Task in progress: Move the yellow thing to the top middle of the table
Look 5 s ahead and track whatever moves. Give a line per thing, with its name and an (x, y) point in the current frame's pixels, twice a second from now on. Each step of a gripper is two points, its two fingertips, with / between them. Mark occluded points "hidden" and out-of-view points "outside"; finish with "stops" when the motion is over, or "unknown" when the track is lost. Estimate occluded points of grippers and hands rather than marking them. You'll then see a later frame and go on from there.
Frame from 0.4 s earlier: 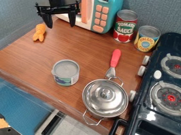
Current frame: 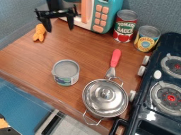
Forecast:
orange-yellow toy shrimp: (40, 32) (39, 32) (39, 32) (39, 32) (41, 32) (60, 26) (79, 27) (88, 39) (90, 46) (90, 48) (90, 48)
black robot gripper: (49, 32)/(71, 30) (43, 33)/(63, 31) (36, 34)/(55, 32) (31, 35)/(48, 34) (36, 37)/(47, 37) (55, 31)/(66, 30) (74, 32)/(85, 32) (83, 42)/(94, 44) (82, 48)/(97, 50) (81, 44)/(100, 46) (81, 41)/(100, 43)

